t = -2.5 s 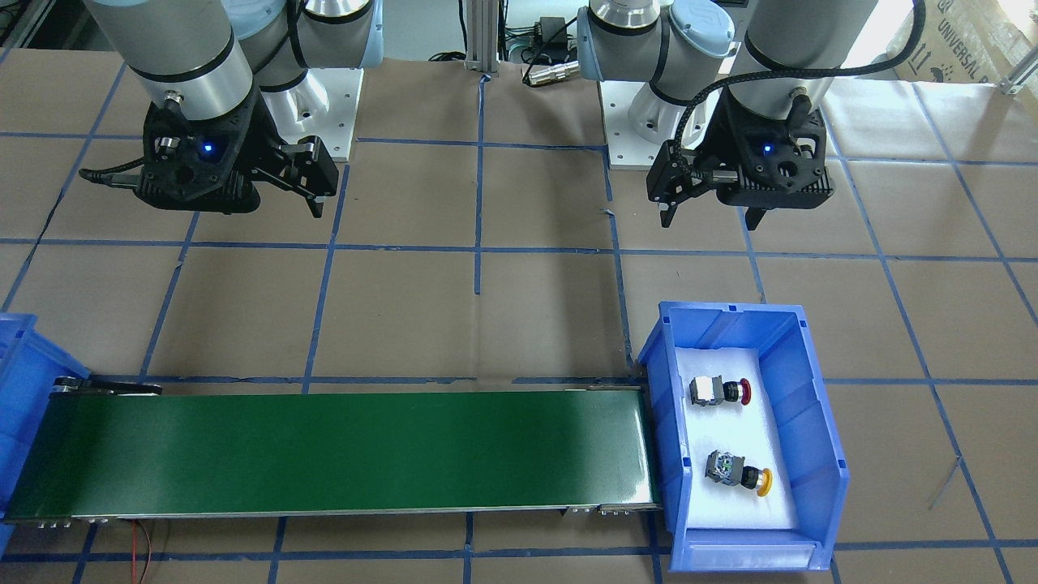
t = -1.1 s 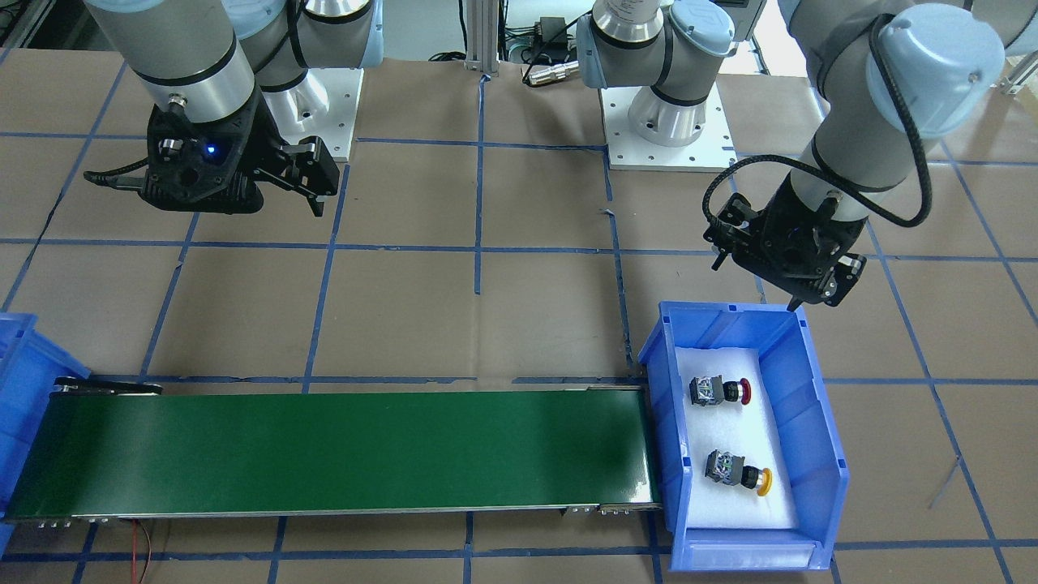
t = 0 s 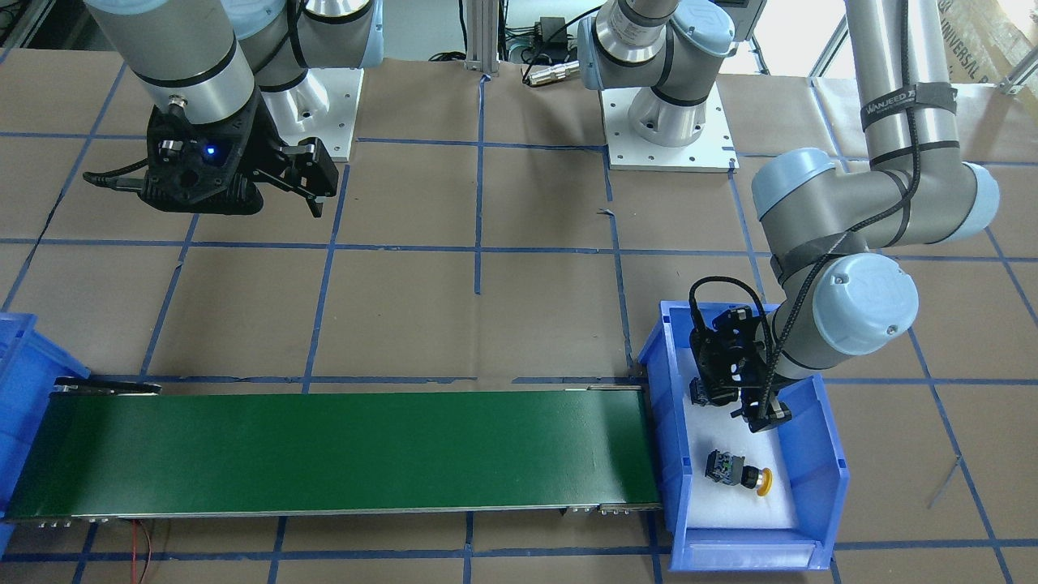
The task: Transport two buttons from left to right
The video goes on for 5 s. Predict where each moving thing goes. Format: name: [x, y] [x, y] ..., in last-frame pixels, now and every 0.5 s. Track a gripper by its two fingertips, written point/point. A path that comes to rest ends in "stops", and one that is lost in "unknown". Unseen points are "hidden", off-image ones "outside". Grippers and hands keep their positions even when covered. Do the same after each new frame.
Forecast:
robot's left gripper: [737, 411]/[716, 352] [719, 418]/[704, 360] [712, 413]/[701, 366] [719, 408]/[711, 381] [738, 414]/[723, 385] [678, 412]/[651, 388] [605, 429]/[573, 420] [584, 447]/[552, 448] [577, 449]/[544, 451] [616, 447]/[545, 444] [737, 423]/[664, 392]

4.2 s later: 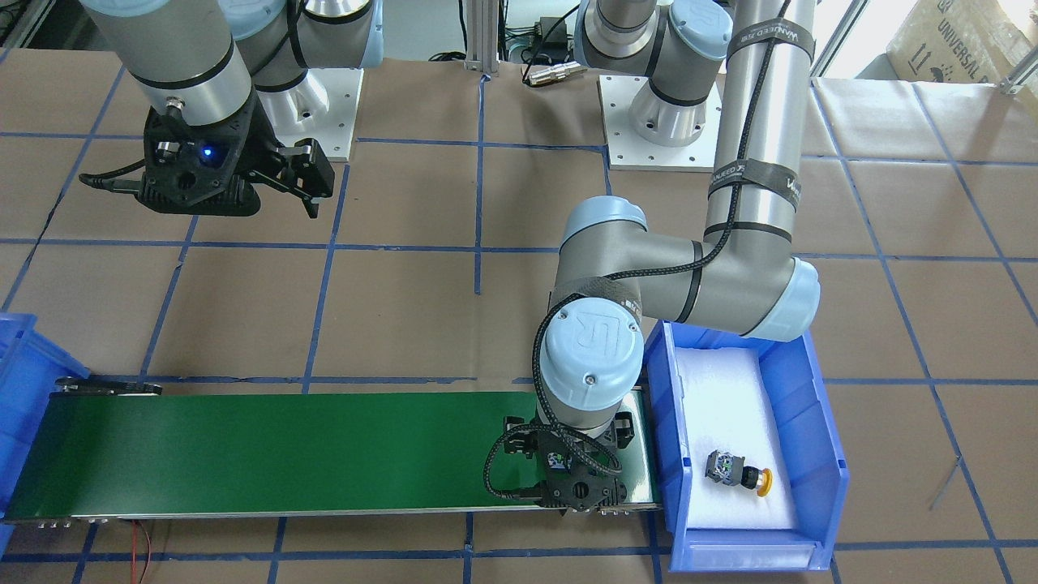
red push button: hidden hidden [534, 441] [528, 441] [518, 441] [508, 441] [499, 442] [490, 443] [480, 443] [470, 443] [459, 443]
robot's left gripper: [589, 450]/[535, 452] [662, 438]/[588, 424] [781, 427]/[714, 384] [791, 444]/[749, 381] [753, 481]/[740, 413] [721, 505]/[721, 438] [718, 503]/[719, 438] [716, 497]/[716, 442] [723, 484]/[721, 454] [753, 463]/[740, 434] [742, 460]/[723, 431]

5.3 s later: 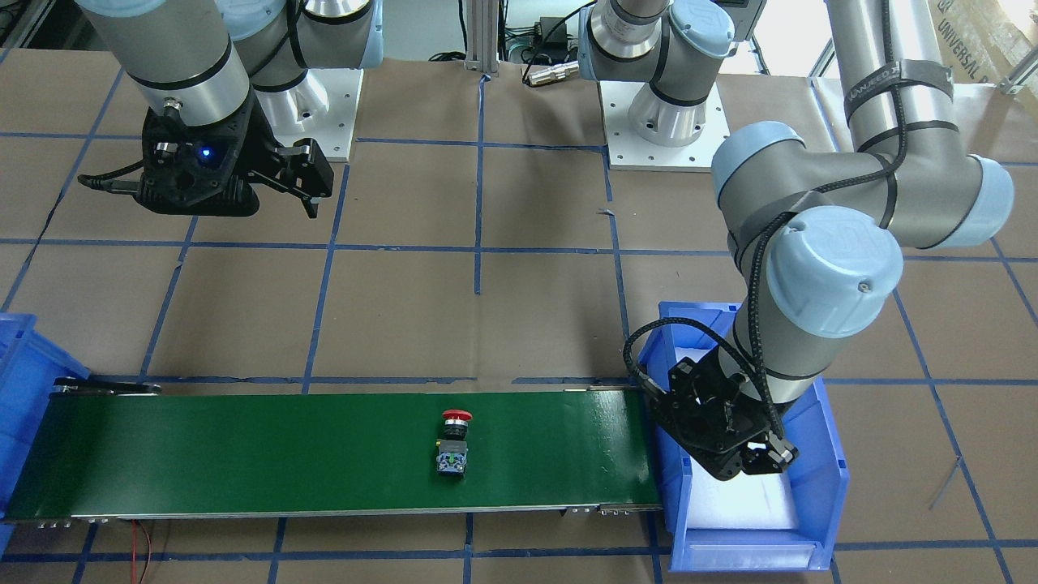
red push button: [452, 443] [443, 443] [433, 443] [420, 443] [409, 443] [398, 444] [388, 444] [377, 444] [366, 444] [355, 444] [344, 444]
yellow push button: hidden hidden hidden hidden hidden hidden [519, 427] [508, 427] [498, 427] [487, 427] [477, 427]
robot's left gripper: [709, 461]/[682, 439] [628, 465]/[595, 459] [587, 472]/[556, 472] [564, 454]/[534, 455] [576, 447]/[529, 450] [653, 404]/[577, 405] [698, 291]/[619, 286] [719, 266]/[642, 253] [724, 248]/[647, 237] [725, 241]/[648, 230] [723, 238]/[647, 228]
robot's right gripper: [311, 213]/[230, 211] [311, 213]/[230, 211] [311, 213]/[230, 211] [312, 212]/[231, 210] [312, 212]/[231, 210] [311, 212]/[230, 210] [312, 213]/[231, 211] [311, 213]/[230, 212] [311, 216]/[230, 214] [318, 270]/[238, 269] [312, 362]/[233, 364]

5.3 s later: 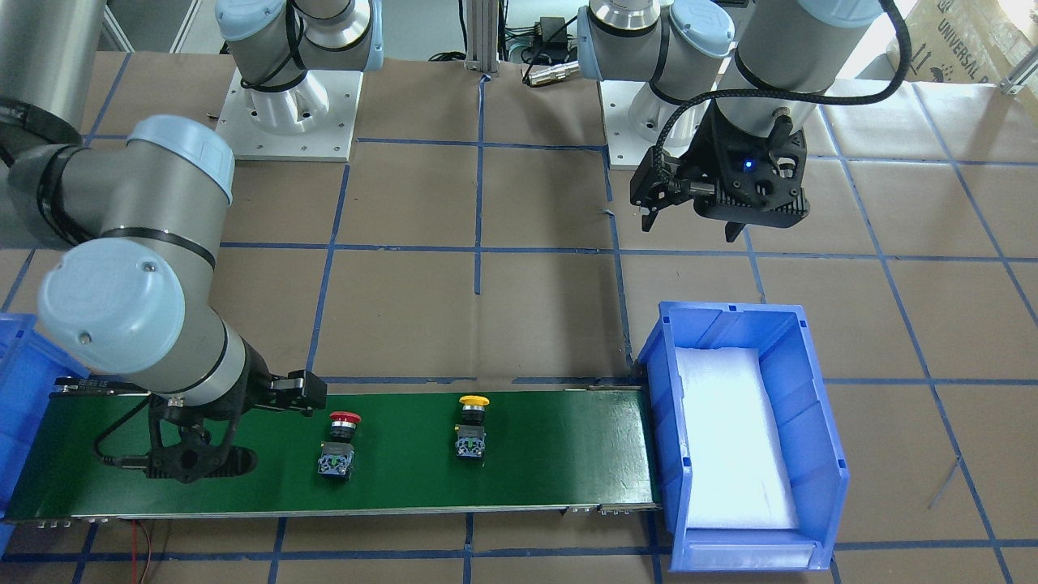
red push button: [337, 444] [327, 446] [316, 446] [307, 445] [296, 443] [273, 434] [132, 406] [16, 383] hidden hidden hidden
yellow push button: [470, 427] [460, 427] [449, 427] [440, 428] [429, 428] [418, 428] [408, 428] [399, 428] [389, 428] [379, 428] [369, 428]
robot's right gripper: [307, 407]/[231, 408] [325, 432]/[252, 435] [331, 447]/[260, 449] [338, 450]/[268, 452] [327, 468]/[274, 471] [305, 460]/[272, 462] [194, 438]/[155, 441] [14, 411]/outside outside outside outside

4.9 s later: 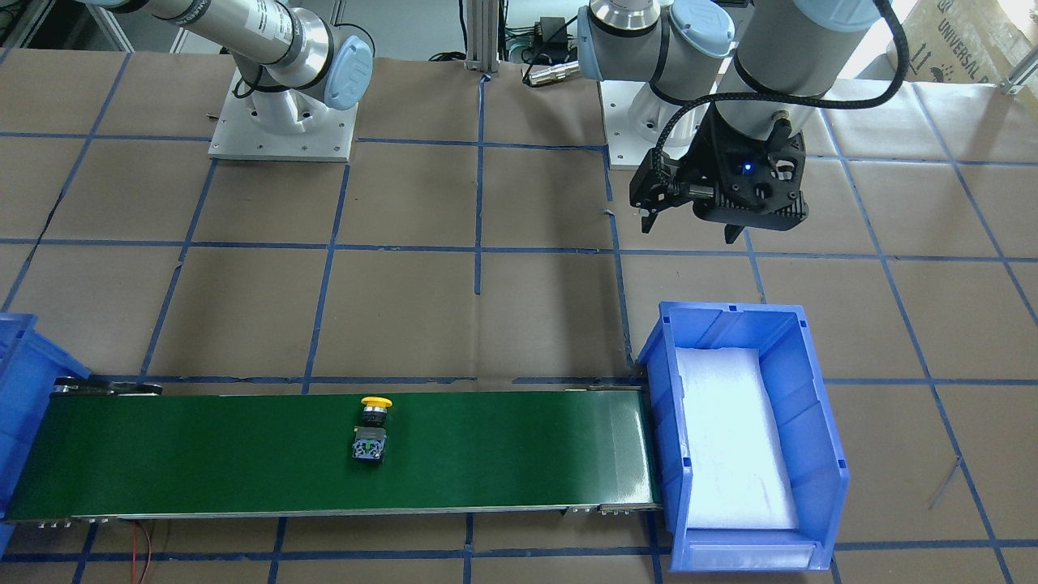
yellow push button: [371, 428] [361, 429] [351, 430] [342, 430] [335, 430] [324, 430] [313, 430] [302, 430] [293, 430] [256, 434] [197, 441]
robot's right gripper: outside outside outside outside outside [214, 420]/[127, 455] [320, 442]/[244, 458] [335, 449]/[264, 453] [323, 457]/[256, 458] [313, 450]/[282, 450] [289, 451]/[257, 453]

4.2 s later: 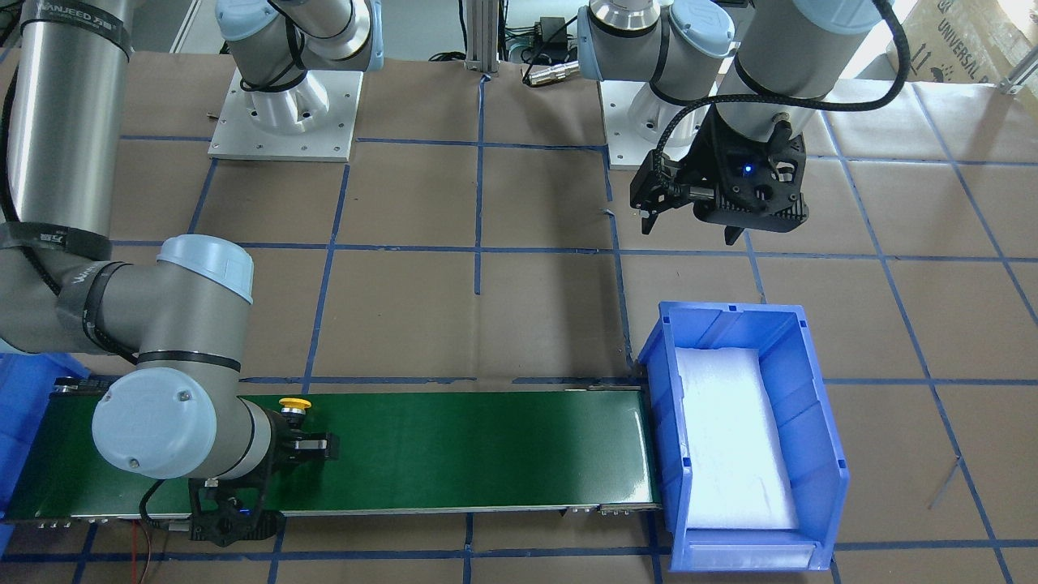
yellow push button: [289, 430] [229, 437] [170, 444] hidden hidden hidden hidden hidden hidden hidden hidden
robot's right gripper: [324, 453]/[268, 453] [305, 447]/[274, 448] [249, 462]/[214, 464] [57, 480]/[15, 484] outside outside outside outside outside outside outside

